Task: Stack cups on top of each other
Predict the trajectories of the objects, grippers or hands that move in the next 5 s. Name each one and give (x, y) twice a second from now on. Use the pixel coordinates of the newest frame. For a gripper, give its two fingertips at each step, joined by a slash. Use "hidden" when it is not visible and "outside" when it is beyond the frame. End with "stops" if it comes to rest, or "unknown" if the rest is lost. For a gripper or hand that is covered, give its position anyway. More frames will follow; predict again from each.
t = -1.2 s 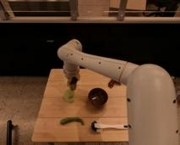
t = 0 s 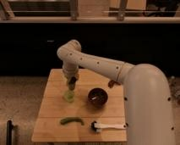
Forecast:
dark translucent cup: (72, 84) (72, 86) (69, 89) (67, 90) (66, 91) (66, 91) (67, 92) (68, 92) stops
robot's right gripper: (72, 84)/(71, 84) (72, 86)/(71, 87) (69, 89)/(68, 90) (66, 90)/(65, 91) (66, 90)/(65, 91) (66, 91)/(65, 92) (66, 92)/(65, 92) (67, 92)/(66, 92) (70, 91)/(65, 94) (75, 89)/(60, 96) (76, 88)/(60, 96)

